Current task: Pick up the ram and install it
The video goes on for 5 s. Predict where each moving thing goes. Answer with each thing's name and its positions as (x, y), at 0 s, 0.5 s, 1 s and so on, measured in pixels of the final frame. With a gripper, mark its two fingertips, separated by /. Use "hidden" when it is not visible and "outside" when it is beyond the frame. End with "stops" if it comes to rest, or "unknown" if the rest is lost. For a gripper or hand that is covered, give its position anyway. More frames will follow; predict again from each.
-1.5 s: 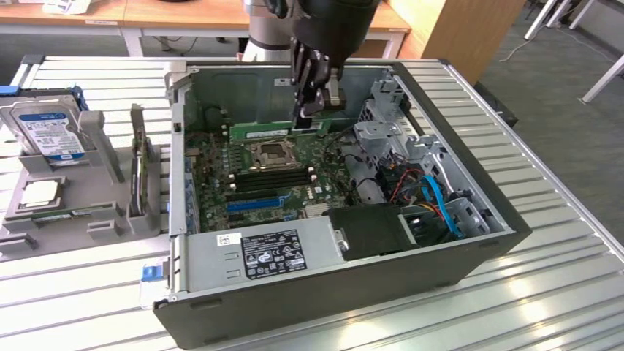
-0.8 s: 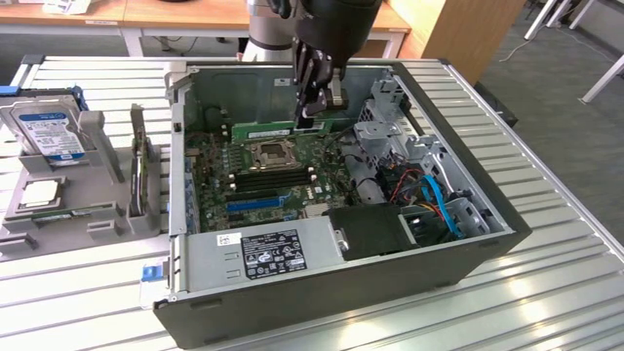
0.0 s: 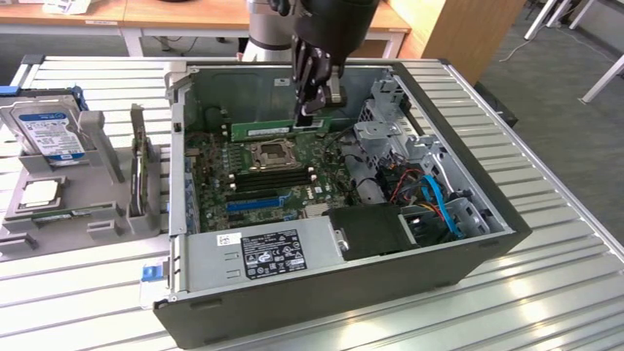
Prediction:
green RAM stick: (280, 129) (279, 125) (278, 122) (277, 118) (276, 115) (275, 111) stops
black robot gripper: (304, 127)/(303, 123) (303, 123)/(302, 119) (302, 119)/(301, 115) (300, 115)/(299, 112) (299, 112)/(298, 108) (298, 108)/(297, 105) (297, 106)/(296, 102) stops

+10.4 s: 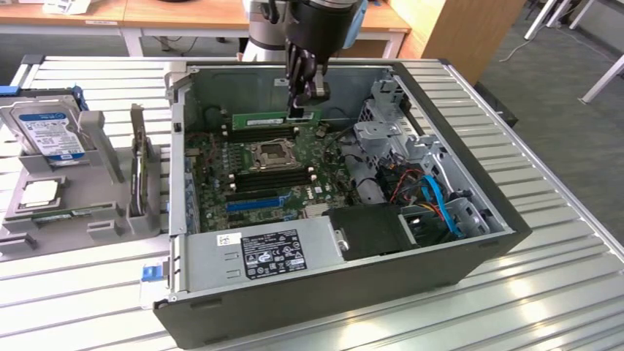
green RAM stick: (276, 120) (276, 123) (276, 126) (275, 130) (274, 135) (274, 139) (273, 143) (273, 146) (273, 149) (272, 153) (272, 155)
black robot gripper: (296, 118)/(295, 114) (296, 121)/(295, 117) (295, 125)/(294, 121) (295, 129)/(294, 125) (294, 134)/(293, 130) (293, 138)/(293, 134) (293, 141)/(292, 137) (293, 145)/(292, 141) (292, 148)/(291, 144) (292, 151)/(291, 147) (291, 154)/(291, 150)

